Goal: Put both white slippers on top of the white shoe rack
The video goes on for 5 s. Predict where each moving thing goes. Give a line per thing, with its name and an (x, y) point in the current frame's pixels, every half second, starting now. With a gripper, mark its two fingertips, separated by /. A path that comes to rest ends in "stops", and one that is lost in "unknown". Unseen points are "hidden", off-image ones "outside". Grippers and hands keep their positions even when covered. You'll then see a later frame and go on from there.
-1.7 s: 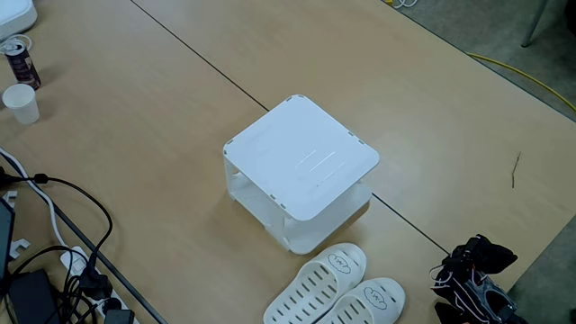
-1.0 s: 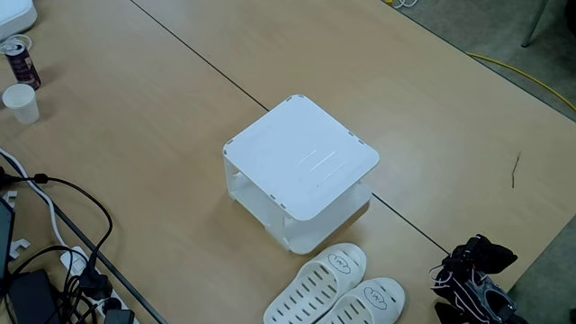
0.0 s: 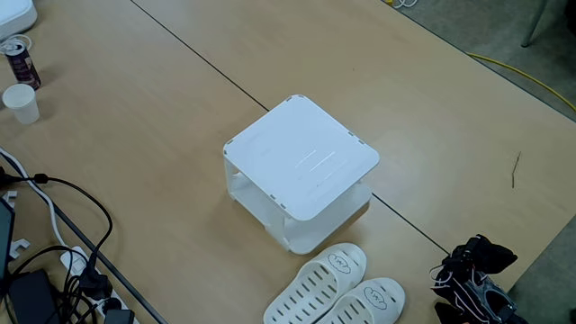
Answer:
gripper: (514, 250)/(513, 250) (514, 250)/(513, 250) (514, 250)/(513, 250) (514, 250)/(513, 250) (513, 250)/(512, 249) (491, 221)/(491, 220) (495, 177)/(495, 176) (444, 129)/(444, 129) (407, 169)/(407, 170) (365, 225)/(366, 226) (359, 239)/(359, 240)

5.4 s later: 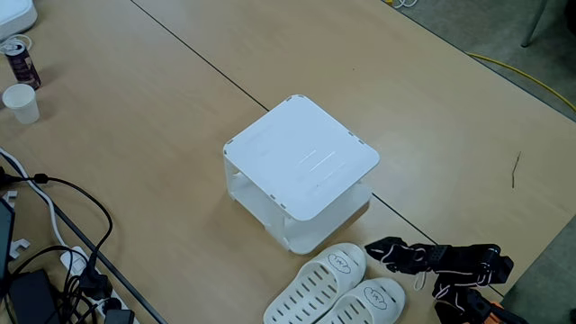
white slipper with dog print: (357, 314) (359, 317) (361, 322) (362, 322) (362, 322) (361, 322) (359, 322) (357, 322) (353, 322) (350, 322) (345, 322)
white slipper with dog print: (316, 287) (313, 290) (307, 297) stops
gripper: (365, 248)/(365, 248) (360, 272)/(361, 273) (355, 296)/(356, 296) (353, 305)/(354, 307) (346, 298)/(349, 302) (377, 310)/(383, 312) outside (357, 320)/outside (354, 319)/outside outside outside

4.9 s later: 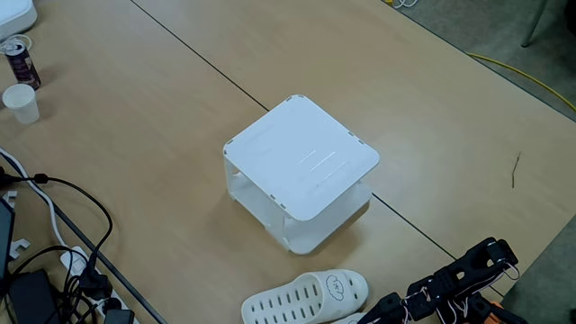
white slipper with dog print: (349, 322) (328, 317) (306, 311) (290, 239) (279, 179) (282, 167) (284, 162) (289, 156) (284, 165) stops
gripper: outside (354, 322)/outside (339, 292)/(339, 293) (330, 233)/(330, 234) (319, 173)/(319, 174) (319, 162)/(319, 163) (314, 160)/(314, 161) (321, 152)/(321, 153) (318, 155)/(318, 156) (315, 158)/(314, 162) (316, 157)/(315, 161)

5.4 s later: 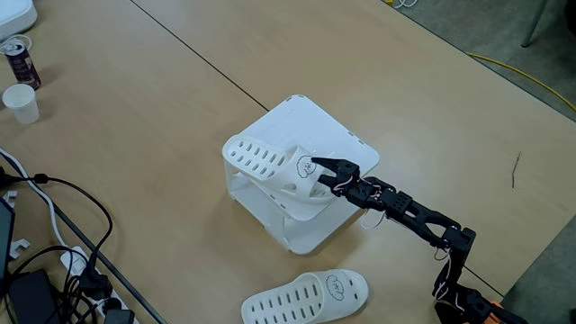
gripper: (312, 161)/(311, 169) (309, 168)/(308, 176) (301, 179)/(301, 188) (296, 188)/(296, 197) (305, 183)/(304, 192) (320, 185)/(319, 194) (378, 178)/(376, 187) (359, 236)/(362, 245) (345, 273)/(350, 280) (334, 281)/(341, 289) (322, 278)/(328, 286)

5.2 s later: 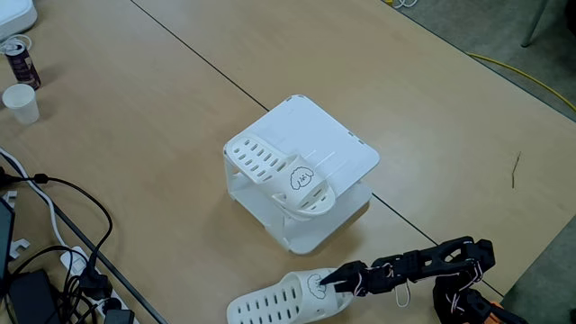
white slipper with dog print: (292, 299) (280, 267) (268, 235) (292, 169) (321, 117) (322, 122) (318, 129) (313, 137) (312, 141) stops
gripper: (321, 283)/(323, 286) (308, 272)/(308, 273) (306, 249)/(306, 250) (333, 155)/(333, 156) (359, 121)/(358, 122) (354, 125)/(353, 126) (344, 131)/(344, 132) (343, 135)/(342, 138) (342, 135)/(340, 145) (350, 144)/(348, 154) (377, 135)/(375, 144)

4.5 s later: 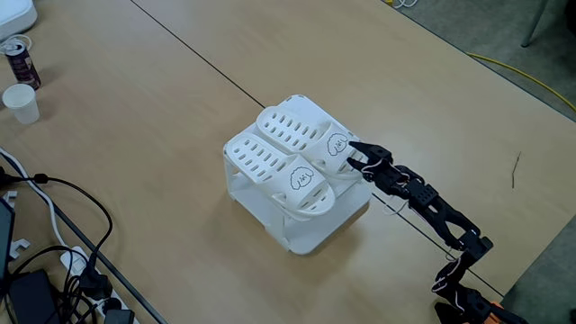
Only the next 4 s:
gripper: (350, 144)/(348, 154) (377, 135)/(375, 144) (369, 145)/(368, 154) (384, 138)/(381, 146) (399, 165)/(399, 166) (413, 179)/(413, 180) (466, 205)/(465, 204) (512, 247)/(511, 247) (514, 250)/(513, 249)

